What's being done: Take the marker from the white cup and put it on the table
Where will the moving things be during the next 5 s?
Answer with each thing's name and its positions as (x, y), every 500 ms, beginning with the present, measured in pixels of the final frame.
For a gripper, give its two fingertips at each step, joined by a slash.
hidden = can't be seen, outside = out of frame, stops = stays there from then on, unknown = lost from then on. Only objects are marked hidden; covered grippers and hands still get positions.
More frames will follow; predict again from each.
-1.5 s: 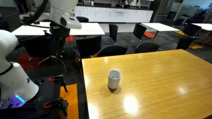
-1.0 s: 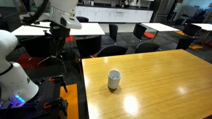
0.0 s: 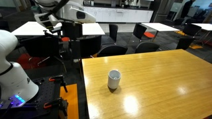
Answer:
gripper: (77, 68)/(74, 62) (96, 69)/(84, 66) (110, 65)/(94, 66) (113, 66)/(98, 66) (113, 68)/(99, 68) (115, 67)/(100, 68) (116, 69)/(102, 70) (117, 70)/(105, 71) (118, 71)/(108, 72) (118, 73)/(112, 74) (118, 75)/(112, 75)

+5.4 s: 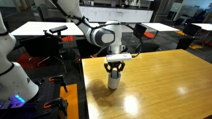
marker with black cap: (114, 81) (114, 81) (114, 81) (114, 81) (114, 79) (114, 73) (114, 66) (111, 63) (108, 59) (103, 61) (101, 63)
gripper: (118, 76)/(112, 77) (118, 77)/(113, 77) (118, 77)/(112, 78) (117, 78)/(114, 78) (116, 77)/(113, 77) (116, 71)/(114, 71) (118, 60)/(115, 61) (116, 56)/(113, 56) (111, 57)/(109, 58) (107, 60)/(105, 60) (106, 61)/(104, 61)

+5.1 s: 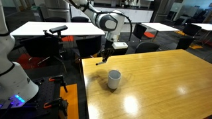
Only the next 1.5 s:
marker with black cap: (101, 63) (104, 71) (105, 74) (104, 74)
gripper: (106, 61)/(104, 62) (107, 61)/(102, 62) (112, 56)/(102, 56) (115, 51)/(104, 51)

